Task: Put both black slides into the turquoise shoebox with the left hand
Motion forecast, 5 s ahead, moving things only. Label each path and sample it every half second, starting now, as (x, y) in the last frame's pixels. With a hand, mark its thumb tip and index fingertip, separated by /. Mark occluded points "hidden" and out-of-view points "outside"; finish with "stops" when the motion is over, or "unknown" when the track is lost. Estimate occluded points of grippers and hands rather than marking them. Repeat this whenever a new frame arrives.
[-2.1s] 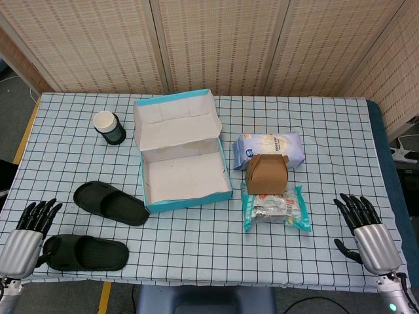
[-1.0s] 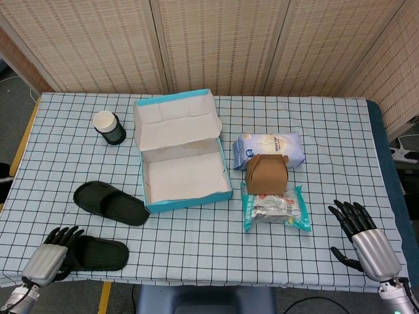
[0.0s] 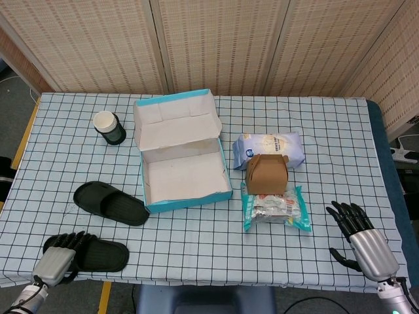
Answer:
black slide: (86, 254) (90, 252) (93, 238) (133, 206) (187, 170) (202, 155) (191, 157) (172, 160) (160, 165) (172, 170) (183, 173)
black slide: (111, 203) (111, 203) (111, 203) (111, 203) (111, 203) (111, 203) (110, 203) (104, 201) (92, 200) stops
turquoise shoebox: (181, 152) (181, 152) (181, 152) (181, 152) (181, 152) (181, 152) (178, 149) (168, 148) (156, 146) (167, 149) (175, 153)
paper cups in dark holder: (109, 128) (109, 128) (109, 128) (109, 128) (109, 128) (109, 128) (109, 128) (109, 128) (100, 130) stops
left robot hand: (77, 271)/(90, 235) (80, 270)/(89, 238) (84, 257)/(91, 223) (122, 224)/(128, 189) (172, 187)/(179, 152) (184, 170)/(197, 139) (176, 171)/(189, 143) (164, 175)/(169, 145) (155, 180)/(159, 151) (166, 185)/(172, 154) (179, 178)/(192, 148)
right robot hand: (331, 249)/(327, 208) (331, 249)/(327, 209) (329, 250)/(324, 209) (329, 247)/(324, 207) (329, 244)/(324, 203) (329, 242)/(323, 202) (331, 240)/(326, 200) (330, 242)/(326, 201) stops

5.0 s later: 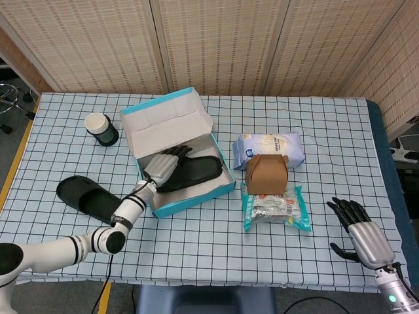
black slide: (92, 200) (92, 200) (92, 200) (92, 200) (92, 200) (93, 199) (90, 197) (73, 189) (80, 185) (145, 187) (191, 181)
left robot hand: (179, 178)/(192, 148) (143, 188)/(156, 153) (86, 208)/(99, 176) (80, 213)/(93, 183) (80, 216)/(93, 185) (85, 213)/(96, 186) (82, 209)/(90, 186) (66, 201)/(69, 177) (77, 198)/(85, 171) (137, 193)/(151, 166) (193, 183)/(206, 161)
right robot hand: (331, 244)/(327, 202) (330, 248)/(326, 206) (330, 252)/(326, 209) (331, 254)/(328, 211) (328, 260)/(325, 216) (327, 262)/(323, 218) (325, 263)/(320, 220) (320, 265)/(312, 222) (319, 264)/(311, 222) (315, 265)/(305, 223) (314, 260)/(304, 220)

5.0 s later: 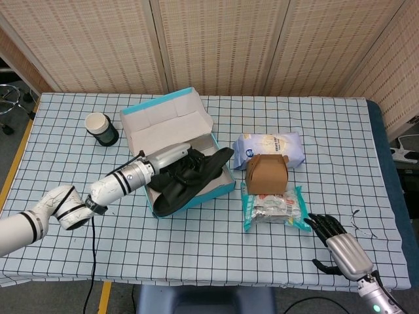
black slide: (183, 173) (183, 173) (184, 173) (182, 174) (172, 176) (166, 177) (165, 172) (168, 177) (171, 174) (167, 172) (166, 171)
black slide: (191, 181) (193, 176) (194, 179) (188, 183) (181, 186) (175, 188) (174, 184) stops
turquoise shoebox: (175, 153) (175, 153) (177, 153) (174, 154) (163, 157) (156, 158) (156, 153) (160, 157) (161, 155) stops
paper cups in dark holder: (101, 130) (101, 130) (101, 130) (101, 130) (96, 130) stops
left robot hand: (193, 183)/(206, 161) (195, 174)/(205, 154) (196, 179)/(205, 161) (191, 186)/(196, 169) (187, 192)/(190, 175) (183, 196)/(186, 179) (179, 189)/(188, 172) (175, 183)/(192, 154) (173, 181)/(193, 146) (166, 175)/(184, 140) (156, 168)/(176, 130)

